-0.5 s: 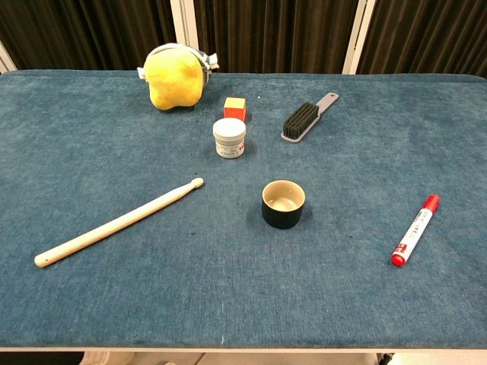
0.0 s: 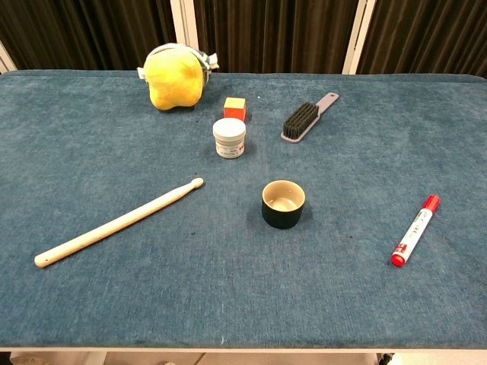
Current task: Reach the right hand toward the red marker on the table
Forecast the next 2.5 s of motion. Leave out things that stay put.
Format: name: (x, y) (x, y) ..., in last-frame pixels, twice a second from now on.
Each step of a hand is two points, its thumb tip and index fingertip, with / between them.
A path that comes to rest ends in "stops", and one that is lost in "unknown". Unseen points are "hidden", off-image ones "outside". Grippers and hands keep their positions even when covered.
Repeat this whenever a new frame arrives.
right robot hand: outside outside (485, 195)/(459, 163) (450, 230)/(415, 200) (441, 238)/(415, 217) (422, 236)/(406, 217)

